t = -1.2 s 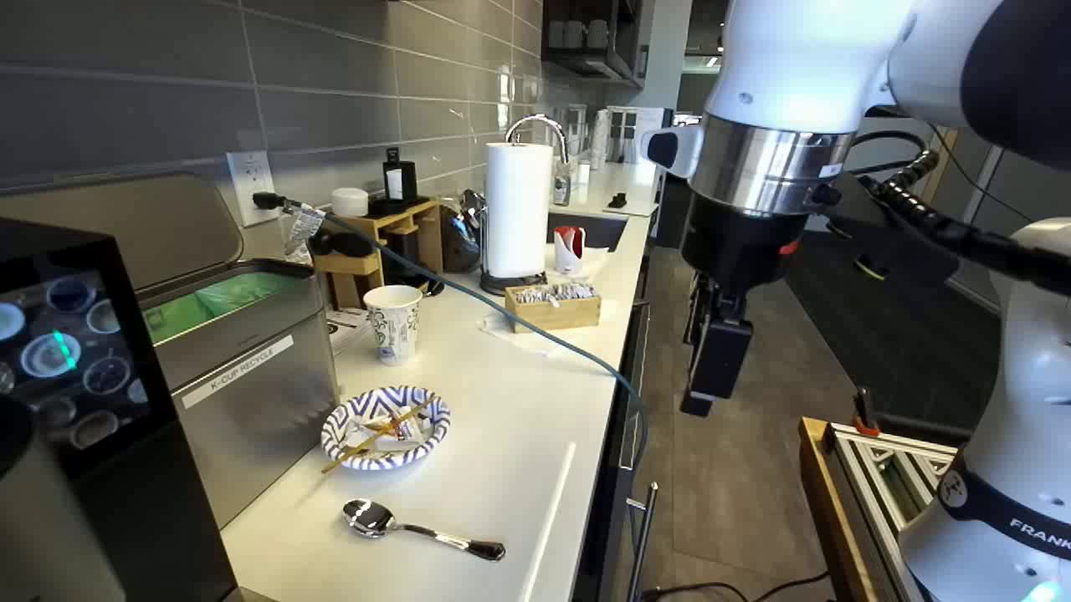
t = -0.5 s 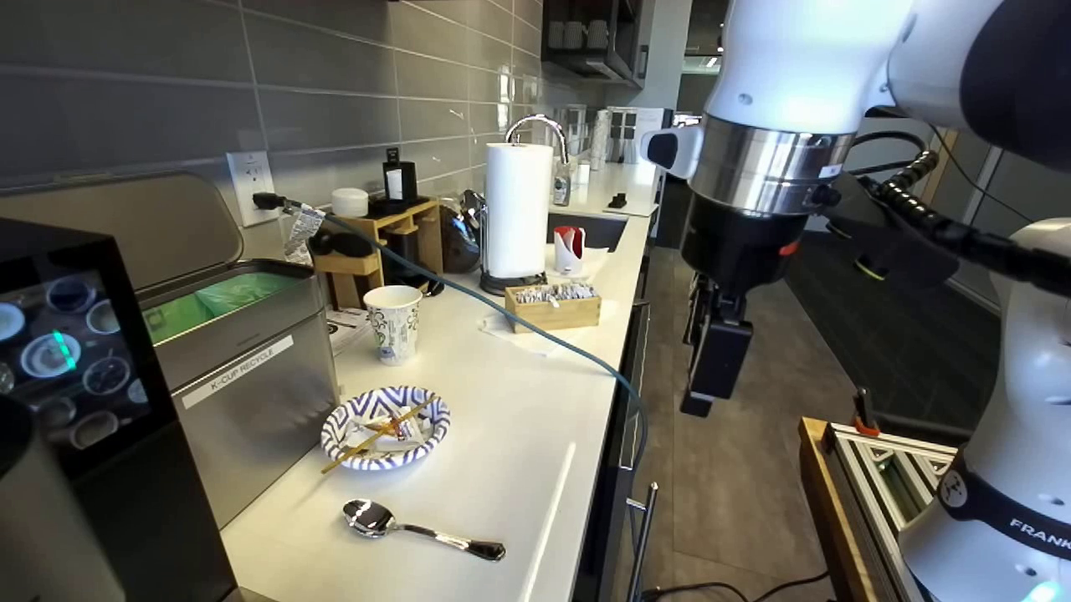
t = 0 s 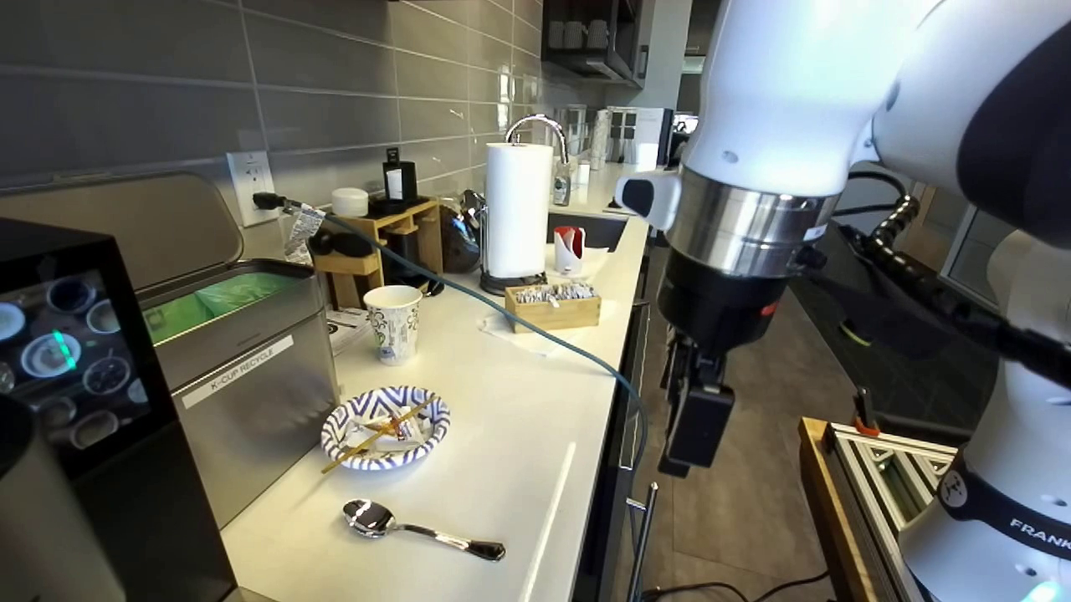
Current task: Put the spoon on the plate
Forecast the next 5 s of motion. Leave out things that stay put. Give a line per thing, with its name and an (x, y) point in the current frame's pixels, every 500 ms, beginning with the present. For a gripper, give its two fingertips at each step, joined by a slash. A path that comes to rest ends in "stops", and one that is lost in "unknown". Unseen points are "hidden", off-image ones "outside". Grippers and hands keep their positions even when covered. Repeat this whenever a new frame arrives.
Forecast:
gripper: (668, 388)/(670, 465) (604, 479)/(576, 575) (504, 492)/(464, 594) (492, 484)/(450, 582) (472, 451)/(429, 528) (482, 487)/(452, 570) (467, 487)/(437, 570) (458, 492)/(426, 572) (431, 504)/(397, 576) (417, 506)/(401, 534) (415, 523)/(411, 530)

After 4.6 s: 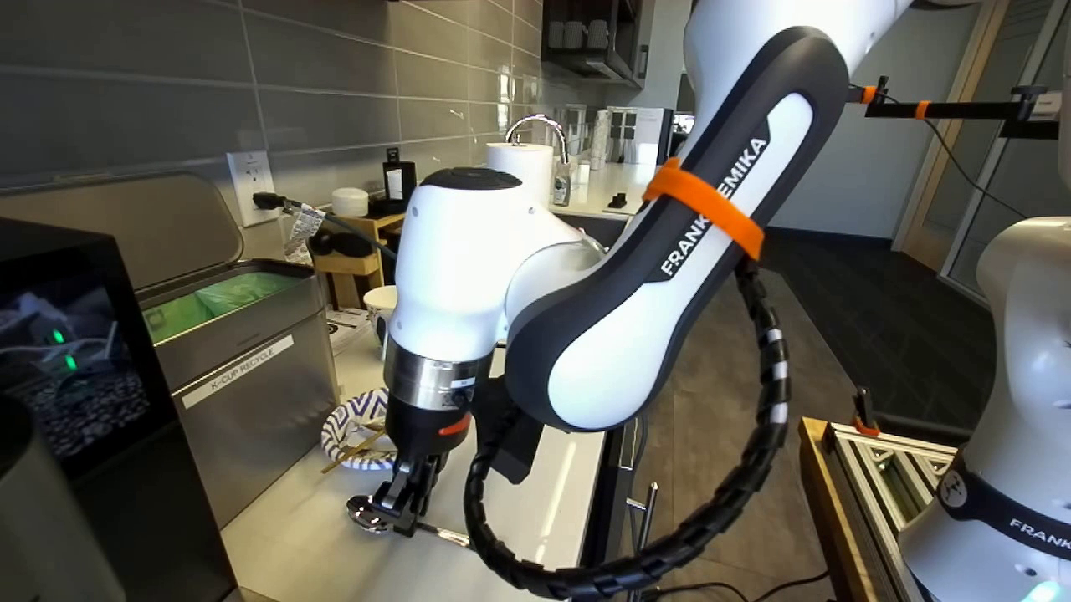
metal spoon: (423, 528) (431, 532) (440, 515) (430, 429) (419, 342) (442, 343) (436, 400) (417, 416) (397, 415) (390, 418) (387, 423)
gripper: (416, 509)/(405, 530) (417, 534)/(414, 540) (422, 514)/(420, 521) (379, 336)/(376, 342) (392, 319)/(390, 323) (437, 334)/(435, 339) (426, 400)/(424, 406) (386, 415)/(383, 420) (377, 405)/(374, 409) (391, 386)/(366, 416) (401, 321)/(356, 367)

